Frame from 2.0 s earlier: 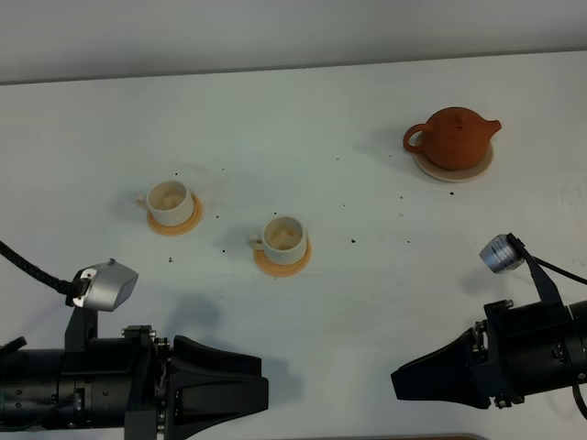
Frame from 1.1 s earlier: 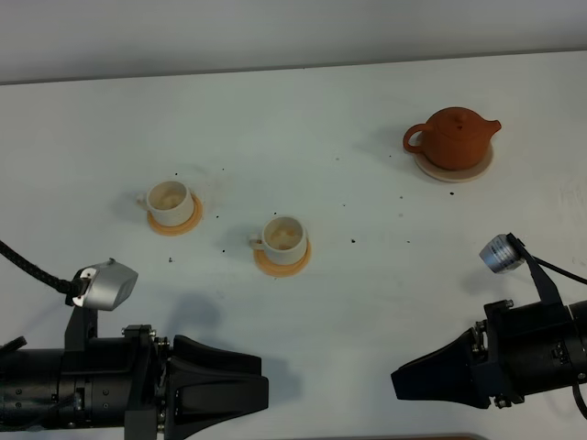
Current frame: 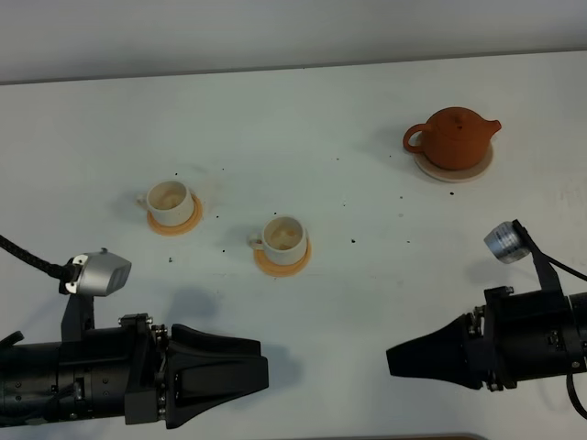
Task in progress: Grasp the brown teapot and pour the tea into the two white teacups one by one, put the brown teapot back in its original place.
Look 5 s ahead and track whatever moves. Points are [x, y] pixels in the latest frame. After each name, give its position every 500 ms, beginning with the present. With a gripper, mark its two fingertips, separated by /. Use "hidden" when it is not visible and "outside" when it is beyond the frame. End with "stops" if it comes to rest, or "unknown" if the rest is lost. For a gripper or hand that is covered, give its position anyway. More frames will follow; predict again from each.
left gripper: [268, 373]/[260, 349] [270, 352]/[262, 328] [274, 306]/[261, 284] [221, 306]/[190, 278] [93, 334]/[57, 321] outside outside outside outside outside outside
right gripper: [389, 364]/[394, 351] [384, 343]/[390, 332] [376, 296]/[383, 285] [380, 275]/[387, 262] [401, 257]/[409, 245] [431, 236]/[440, 225] [447, 228]/[456, 217] [456, 220]/[468, 209] [485, 207]/[507, 193] [502, 238]/[521, 227] [466, 215]/[491, 207]

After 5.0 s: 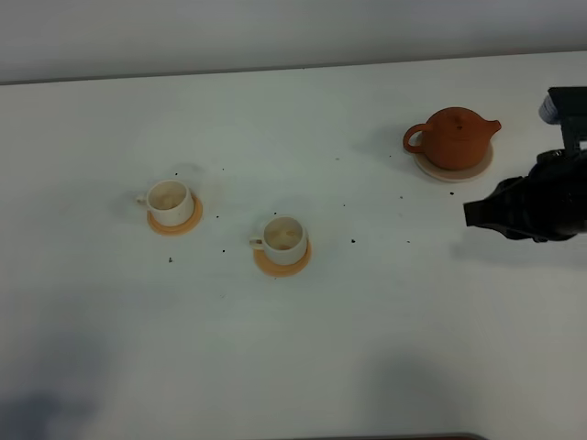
right gripper: [466, 215]/[491, 207] [429, 155]/[452, 149] [395, 126]/[417, 120] [364, 121]/[384, 114] [332, 116]/[352, 109] [346, 120]/[365, 112] [360, 123]/[379, 115] [367, 119]/[386, 112] [406, 101]/[426, 94] [393, 107]/[421, 100] [396, 119]/[423, 113]

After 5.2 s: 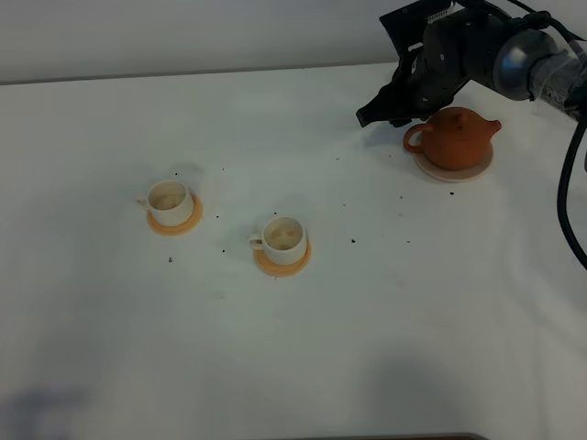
right gripper: [397, 126]/[424, 119] [400, 133]/[426, 126] [394, 146]/[420, 137] [393, 165]/[418, 154] [403, 186]/[427, 174] [418, 199]/[442, 187] [431, 205]/[456, 193] [444, 204]/[468, 190] [459, 200]/[483, 186] [448, 201]/[473, 190] [442, 181]/[468, 172]

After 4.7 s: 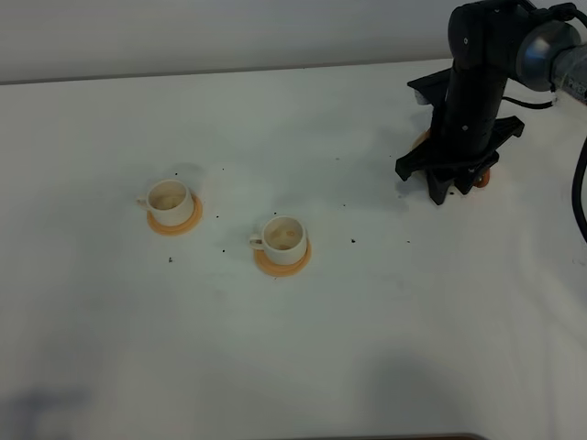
right gripper: [438, 203]/[464, 193] [444, 169]/[471, 160] [460, 144]/[488, 132] [481, 162]/[507, 148] [480, 170]/[509, 155] [479, 170]/[509, 155] [473, 168]/[503, 153] [473, 169]/[503, 154] [473, 173]/[502, 159] [480, 170]/[496, 161] [483, 169]/[495, 162]

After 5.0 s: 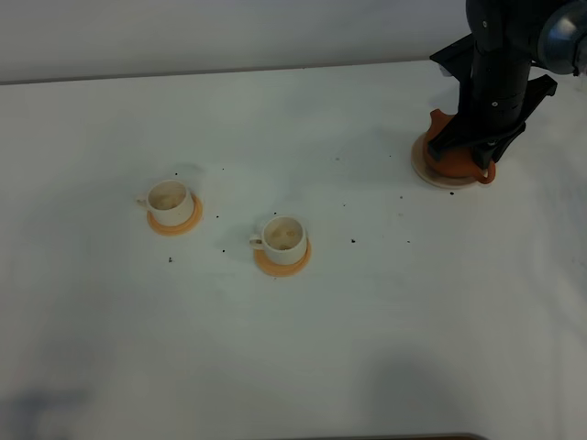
brown teapot: [460, 146] [460, 146] [458, 142] [451, 132] [393, 133] [319, 139] [253, 145] [228, 166] [220, 183] [218, 179] [217, 177]
right gripper: [483, 169]/[495, 162] [483, 168]/[495, 161] [482, 163]/[494, 157] [477, 154]/[488, 148] [423, 156]/[433, 149] [351, 162]/[361, 156] [285, 167]/[295, 160] [262, 181]/[271, 174] [249, 193]/[256, 185] [248, 183]/[254, 175] [248, 175]/[252, 166]

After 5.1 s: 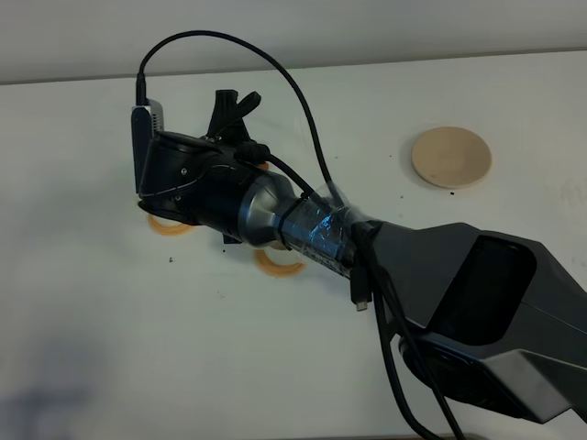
brown teapot: [216, 177] [213, 172] [211, 168] [209, 164] [208, 159] [207, 154] [208, 150] [209, 145] stops
right gripper: [248, 173]/[252, 165] [243, 167]/[246, 159] [242, 162]/[243, 154] [240, 156]/[240, 148] [238, 150]/[237, 141] [237, 143]/[234, 135] [238, 136]/[234, 128] [239, 129]/[236, 120] [241, 125]/[237, 117] stops

